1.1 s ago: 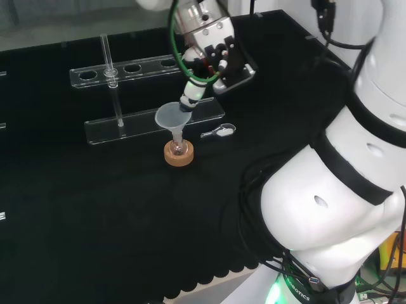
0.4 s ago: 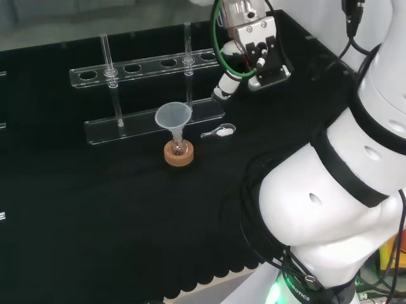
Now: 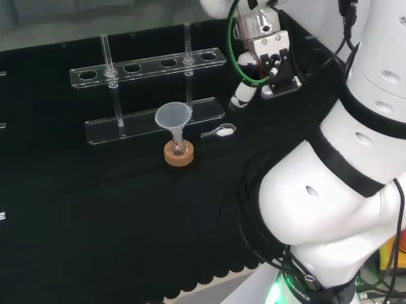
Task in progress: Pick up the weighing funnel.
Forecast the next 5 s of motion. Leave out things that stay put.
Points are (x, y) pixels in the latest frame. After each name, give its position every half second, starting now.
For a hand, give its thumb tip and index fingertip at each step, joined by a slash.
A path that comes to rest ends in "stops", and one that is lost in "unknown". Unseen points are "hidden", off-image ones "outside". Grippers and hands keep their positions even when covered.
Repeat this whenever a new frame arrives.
white robot hand: (234, 108)/(235, 82) (248, 106)/(249, 82) (237, 127)/(237, 106) (232, 131)/(232, 112) (228, 136)/(228, 117) (227, 138)/(227, 120) (226, 140)/(226, 123) stops

